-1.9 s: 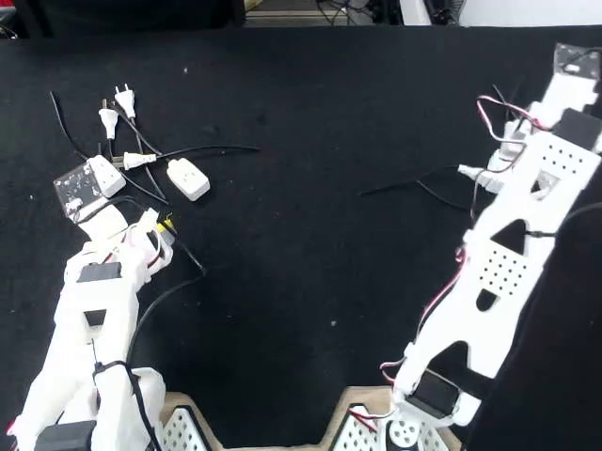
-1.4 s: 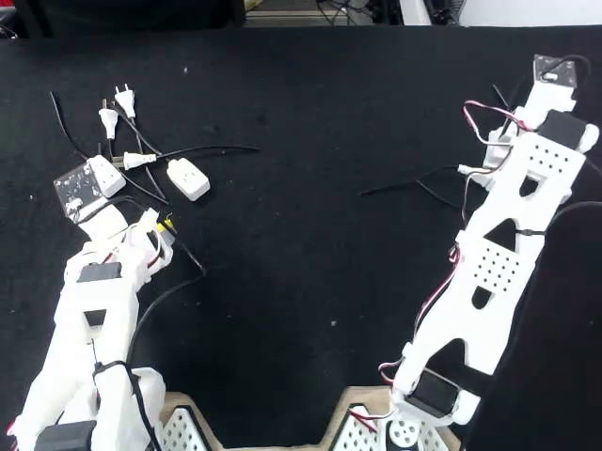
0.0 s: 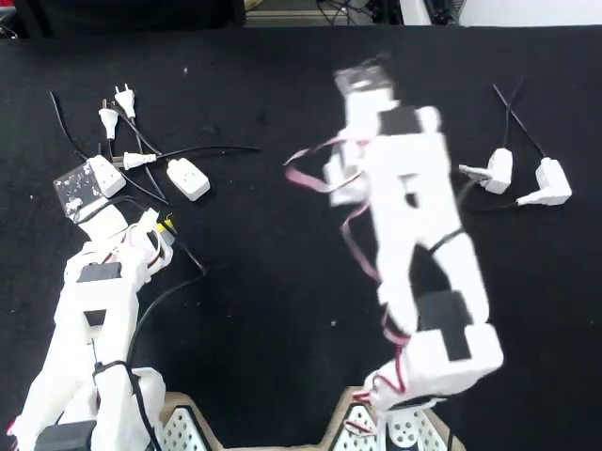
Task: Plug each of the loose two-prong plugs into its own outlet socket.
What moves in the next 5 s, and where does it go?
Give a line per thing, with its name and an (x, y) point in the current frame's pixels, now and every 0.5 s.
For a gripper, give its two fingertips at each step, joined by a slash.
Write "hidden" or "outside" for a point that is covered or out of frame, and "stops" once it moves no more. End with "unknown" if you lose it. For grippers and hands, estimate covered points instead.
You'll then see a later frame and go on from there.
left gripper: (172, 222)/(162, 228) (172, 222)/(162, 228) (170, 225)/(159, 229) (143, 223)/(129, 228) (132, 236)/(111, 238) (122, 250)/(94, 248) (119, 258)/(89, 252) (100, 243)/(79, 239) (115, 233)/(100, 232) (163, 234)/(147, 232) (205, 238)/(187, 236)
right gripper: (353, 188)/(378, 183) (306, 222)/(330, 215) (292, 241)/(315, 232) (295, 248)/(319, 239) (295, 248)/(319, 239) (295, 248)/(319, 239) (295, 248)/(319, 239) (295, 248)/(319, 239) (299, 246)/(323, 237) (305, 243)/(330, 235) (310, 241)/(335, 233)

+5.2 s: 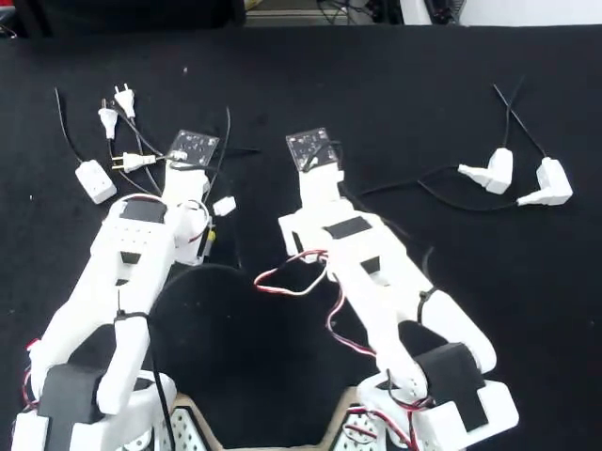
white outlet socket with black cord: hidden hidden (198, 242) hidden hidden (223, 248) (223, 248) hidden (253, 251) (253, 251) (289, 245)
left gripper: (210, 244)/(191, 241) (221, 251)/(189, 241) (173, 218)/(141, 214) (225, 266)/(193, 256) (249, 271)/(218, 255) (226, 235)/(195, 225) (196, 252)/(166, 247) (268, 277)/(240, 262) (252, 228)/(223, 216) (226, 233)/(196, 231) (286, 249)/(262, 241)
right gripper: (310, 241)/(335, 233) (310, 241)/(335, 233) (310, 241)/(335, 233) (310, 241)/(335, 233) (310, 241)/(335, 233) (310, 241)/(335, 233) (310, 241)/(335, 233) (352, 230)/(376, 235) (352, 230)/(376, 235) (352, 230)/(376, 235) (360, 226)/(385, 232)

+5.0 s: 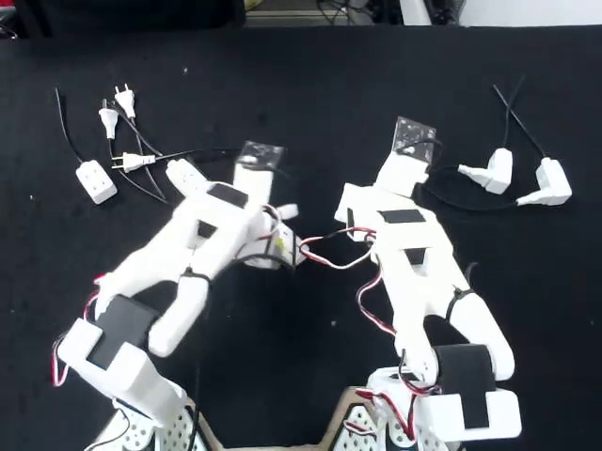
white outlet socket with black cord: (289, 245) (288, 246) (285, 246) (292, 247) (305, 250) (317, 252) (314, 256) (300, 262) (286, 268) (275, 275) (275, 275)
white outlet socket with black cord: (188, 179) hidden hidden hidden hidden hidden hidden hidden (174, 186) stops
left gripper: (286, 249)/(262, 241) (268, 234)/(237, 239) (245, 217)/(205, 237) (239, 203)/(197, 230) (244, 193)/(203, 219) (250, 183)/(210, 208) (238, 192)/(197, 217) (213, 215)/(172, 238) (189, 238)/(147, 259) (159, 227)/(119, 246) (133, 179)/(94, 199)
right gripper: (360, 226)/(385, 232) (360, 226)/(385, 232) (360, 226)/(385, 232) (364, 226)/(388, 232) (370, 225)/(394, 233) (376, 225)/(399, 233) (377, 225)/(400, 233) (375, 225)/(398, 232) (373, 225)/(396, 232) (363, 227)/(388, 234) (351, 230)/(375, 233)

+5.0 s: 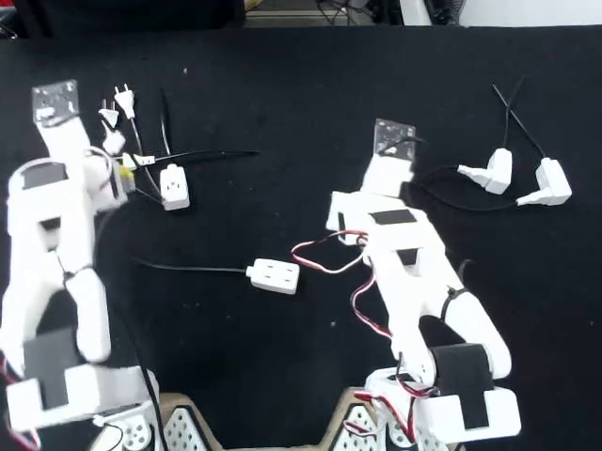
white two-prong plug with black cord: (136, 161) (135, 163) (141, 156) (142, 156) (142, 155) (138, 143) (134, 132) (130, 120) (183, 188) (232, 241) hidden
left gripper: (133, 179)/(94, 199) (139, 148)/(107, 177) (153, 137)/(125, 170) (151, 137)/(127, 169) (153, 138)/(130, 168) (146, 129)/(128, 154) (139, 120)/(125, 140) (132, 111)/(123, 126) (192, 179)/(179, 190) (252, 238)/(237, 243) (287, 248)/(273, 250)
right gripper: (351, 230)/(375, 233) (349, 230)/(373, 233) (349, 230)/(373, 233) (349, 230)/(373, 233) (349, 230)/(373, 233) (349, 230)/(373, 233) (349, 230)/(373, 233) (349, 230)/(373, 233) (349, 230)/(373, 233) (359, 229)/(383, 233) (394, 224)/(417, 234)

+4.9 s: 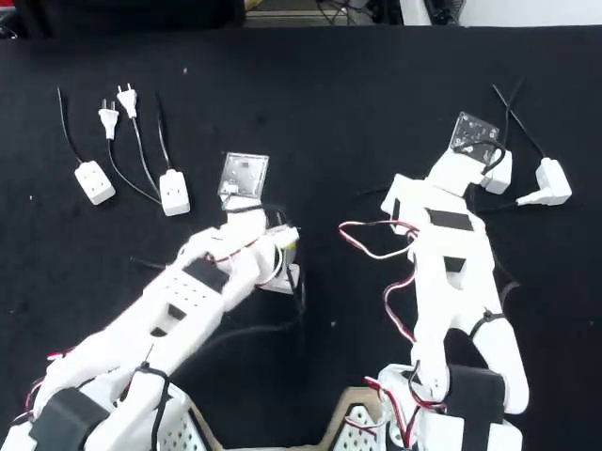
white two-prong plug with black cord: hidden (318, 246) (318, 246) (320, 246) hidden (352, 184) (356, 255) (362, 275) hidden (355, 256) (357, 266)
left gripper: (294, 251)/(280, 252) (257, 239)/(242, 240) (242, 235)/(226, 236) (231, 230)/(217, 233) (225, 226)/(212, 230) stops
right gripper: (398, 224)/(420, 234) (378, 226)/(402, 233) (337, 239)/(363, 241) (314, 246)/(335, 246) (335, 222)/(351, 218) (352, 194)/(361, 182) (356, 263)/(363, 250) (361, 282)/(368, 268) (353, 284)/(360, 270) (353, 268)/(360, 254) (355, 274)/(362, 260)

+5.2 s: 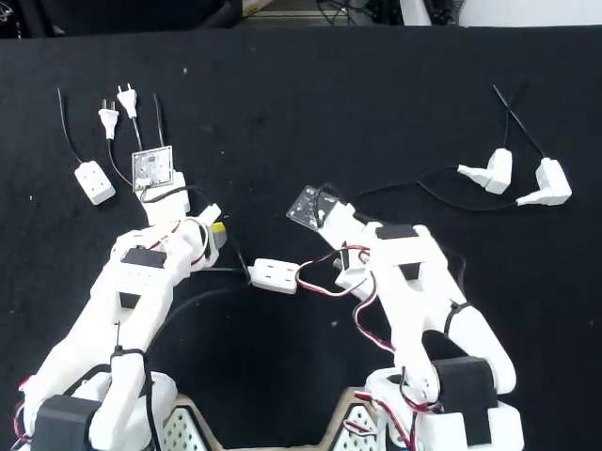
white two-prong plug with black cord: (357, 271) hidden hidden (238, 250) (236, 261) (241, 263) (247, 263) (288, 240) (326, 215) hidden hidden
left gripper: (224, 225)/(211, 229) (224, 225)/(211, 229) (222, 220)/(209, 223) (215, 207)/(201, 210) (226, 201)/(197, 210) (238, 199)/(194, 212) (238, 196)/(190, 212) (238, 199)/(190, 216) stops
right gripper: (356, 279)/(363, 265) (333, 273)/(342, 260) (276, 261)/(286, 249) (235, 258)/(246, 246) (234, 269)/(244, 257) (239, 271)/(249, 260) (245, 271)/(255, 260) (285, 248)/(297, 238) (328, 246)/(340, 235) (341, 283)/(350, 270) (350, 291)/(358, 278)

